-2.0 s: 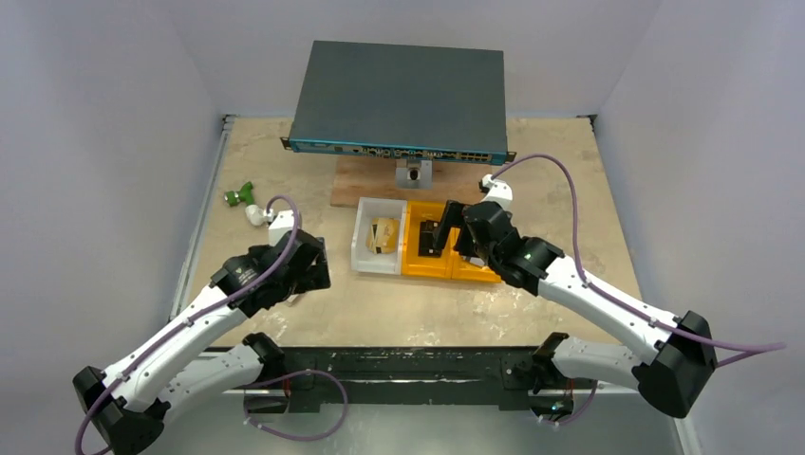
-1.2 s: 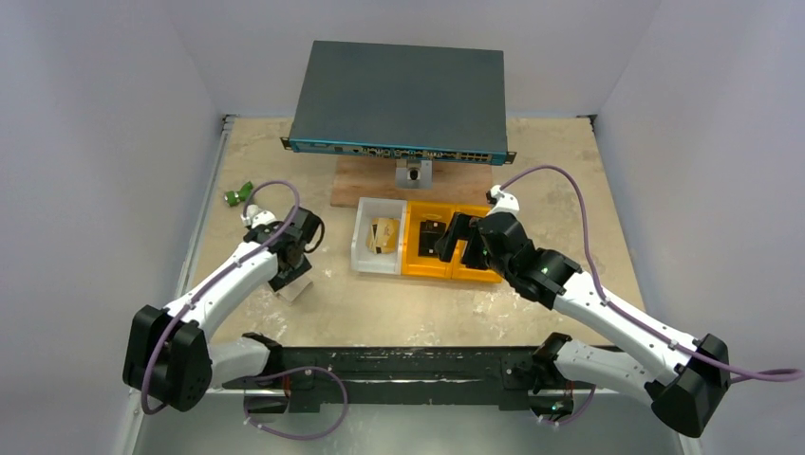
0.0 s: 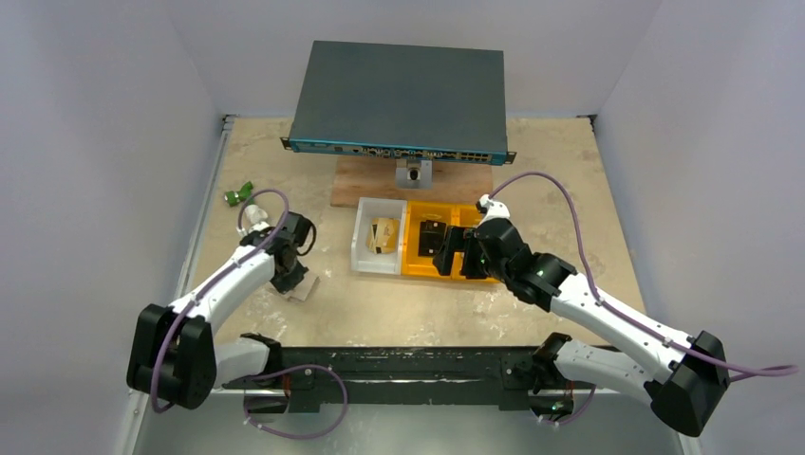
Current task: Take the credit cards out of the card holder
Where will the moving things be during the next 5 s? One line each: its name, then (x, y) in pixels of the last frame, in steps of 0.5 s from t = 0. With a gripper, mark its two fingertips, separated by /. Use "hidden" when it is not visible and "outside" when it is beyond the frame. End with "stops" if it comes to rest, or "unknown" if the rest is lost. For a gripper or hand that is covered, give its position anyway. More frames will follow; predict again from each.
card holder with clear sleeves: (299, 285) (321, 295) (353, 319) (329, 330) (328, 323) (332, 322) (366, 321) (379, 324) stops
robot's left gripper: (292, 286)/(292, 286) (317, 302)/(317, 302) (342, 322)/(342, 322) (320, 326)/(320, 326) (321, 323)/(321, 323) (317, 321)/(317, 321) (330, 314)/(330, 314) (335, 319)/(346, 319) (350, 302)/(350, 302) (355, 316)/(355, 316) (355, 320)/(355, 320)
robot's right gripper: (435, 260)/(467, 260) (432, 272)/(462, 271) (422, 286)/(451, 282) (360, 330)/(384, 315) (331, 336)/(353, 321) (350, 322)/(350, 322) (395, 322)/(395, 322) (410, 331)/(416, 331) (391, 323)/(402, 322) (365, 331)/(370, 330) (364, 336)/(367, 335)

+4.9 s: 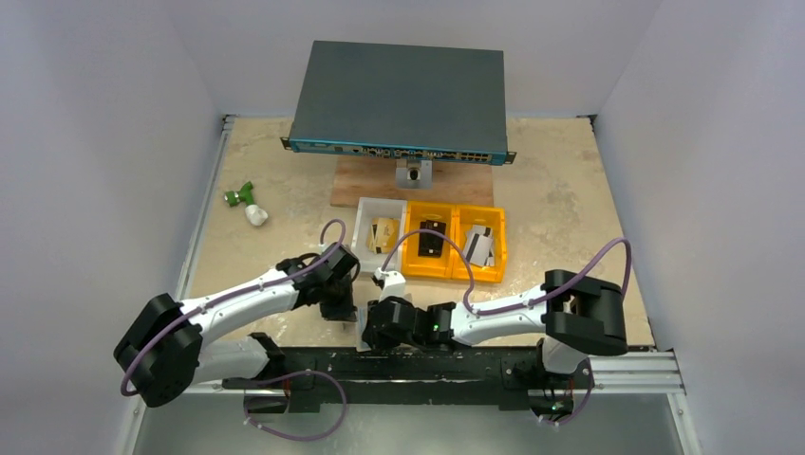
robot's right gripper: (363, 336)/(366, 335) (377, 328)/(379, 328) (394, 325)/(402, 325) (392, 323)/(400, 323) (383, 327)/(390, 328) (386, 329)/(389, 330) (389, 332)/(389, 332) (390, 333)/(390, 333) (388, 331)/(389, 331) (365, 331)/(386, 329) (364, 328)/(389, 323)

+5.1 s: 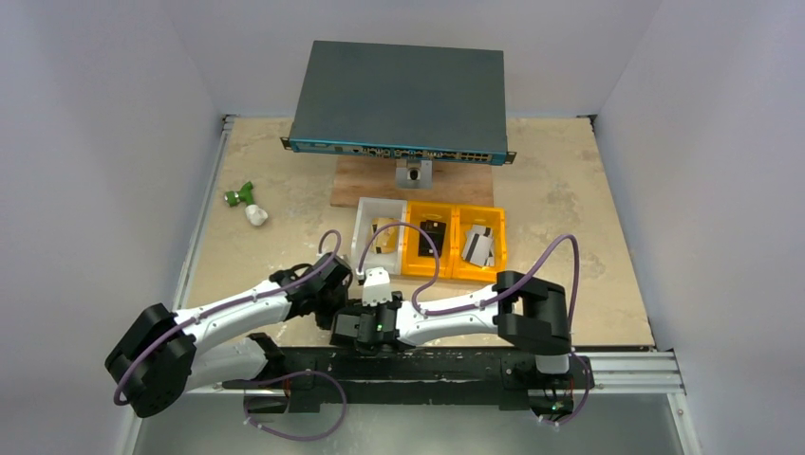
card holder with clear sleeves: hidden hidden hidden (382, 334) (394, 332) stops
robot's left gripper: (354, 331)/(354, 331) (362, 335)/(362, 335) (364, 335)/(364, 335) (360, 334)/(360, 334) (354, 331)/(354, 331) (342, 325)/(342, 325) (364, 316)/(367, 316) (384, 322)/(387, 322) (390, 328)/(393, 327) stops
robot's right gripper: (365, 327)/(390, 322) (363, 324)/(389, 319) (370, 324)/(389, 320) (372, 332)/(388, 329) (390, 329)/(399, 329) (408, 335)/(414, 337) (414, 331)/(425, 333) (415, 330)/(419, 330) (414, 332)/(414, 332) stops

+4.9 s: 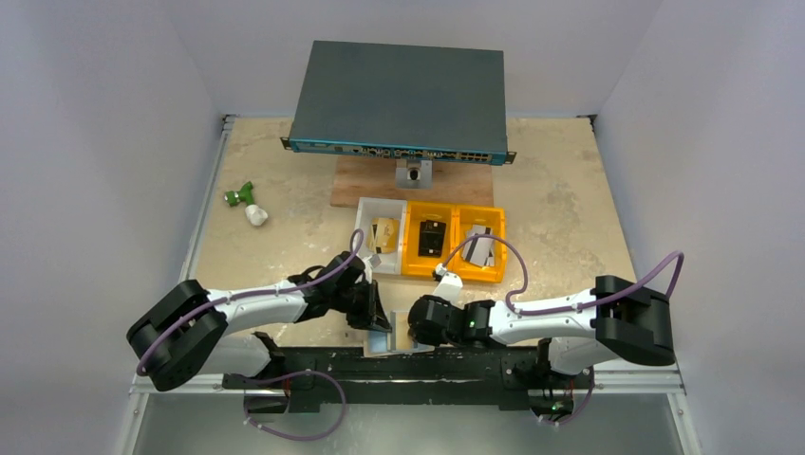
gold credit card: (404, 331) (403, 331) (402, 331) (400, 331) (396, 332) (394, 332) (391, 331) (382, 327) (374, 324) (369, 313) (371, 275)
robot's left gripper: (391, 330)/(391, 330) (390, 330)/(390, 330) (387, 335)/(388, 335) (390, 336)/(390, 336) (385, 335)/(385, 335) (382, 335)/(385, 334) (387, 335)/(389, 334) (379, 334)/(379, 334) (367, 329)/(367, 329) (364, 317)/(364, 317) (366, 280)/(366, 280)
robot's right gripper: (411, 332)/(411, 332) (412, 332)/(412, 332) (412, 332)/(412, 332) (412, 333)/(412, 333) (413, 332)/(413, 332) (413, 332)/(413, 332) (412, 332)/(412, 332) (412, 333)/(412, 333) (407, 332)/(407, 332) (417, 329)/(424, 329) (404, 296)/(433, 300)

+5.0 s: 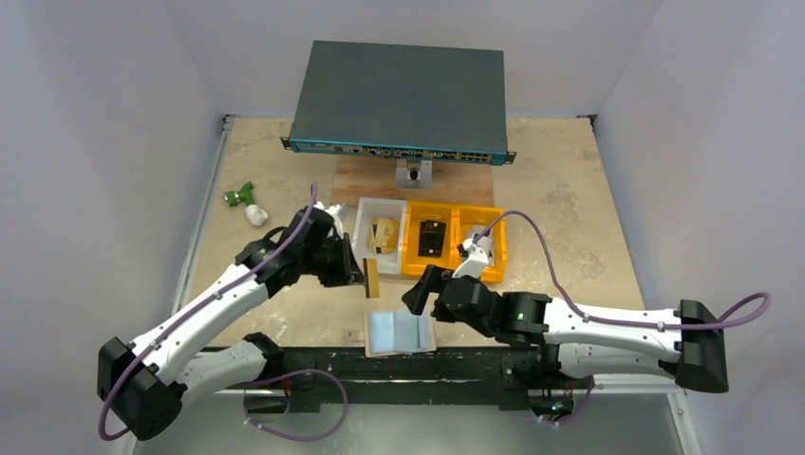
gold credit card: (371, 278) (375, 235) (381, 237) stops
robot's left gripper: (366, 281)/(366, 281) (373, 239)/(373, 239) (375, 236)/(381, 235) (369, 244)/(377, 242) (374, 288)/(381, 287) (391, 326)/(400, 329) (405, 333)/(415, 338) (406, 335)/(414, 339) (406, 334)/(406, 334) stops
robot's right gripper: (404, 296)/(432, 301) (416, 291)/(444, 297) (416, 293)/(445, 299) (415, 297)/(445, 302) (409, 305)/(435, 307) (439, 308)/(459, 315) (446, 308)/(466, 316) (447, 309)/(467, 317) (443, 311)/(462, 318) (421, 317)/(426, 318) (410, 321)/(415, 322)

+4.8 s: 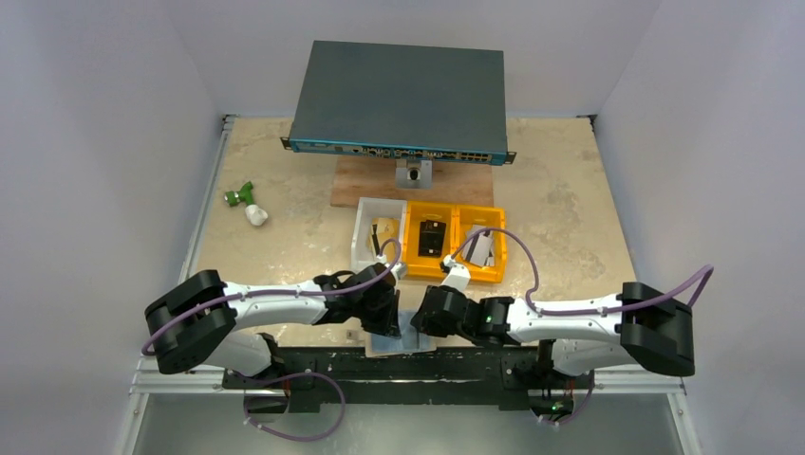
card holder with clear sleeves: (400, 332) (400, 332) (400, 332) (395, 334) (391, 336) (387, 336) (393, 335) (412, 334) (420, 334) stops
robot's left gripper: (400, 336)/(400, 336) (399, 336)/(399, 336) (399, 335)/(399, 335) (398, 335)/(398, 335) (383, 338)/(385, 338) (367, 335)/(370, 335) (350, 341)/(350, 341) (374, 332)/(374, 332) (387, 328)/(387, 328) (379, 322)/(379, 322) (374, 324)/(374, 324)
robot's right gripper: (412, 321)/(416, 321) (406, 322)/(414, 324) (407, 323)/(415, 325) (401, 323)/(406, 324) (399, 324)/(408, 326) (397, 324)/(406, 326) (397, 322)/(405, 323) (402, 323)/(412, 325) (392, 322)/(405, 325) (387, 324)/(401, 328) (374, 320)/(391, 326)

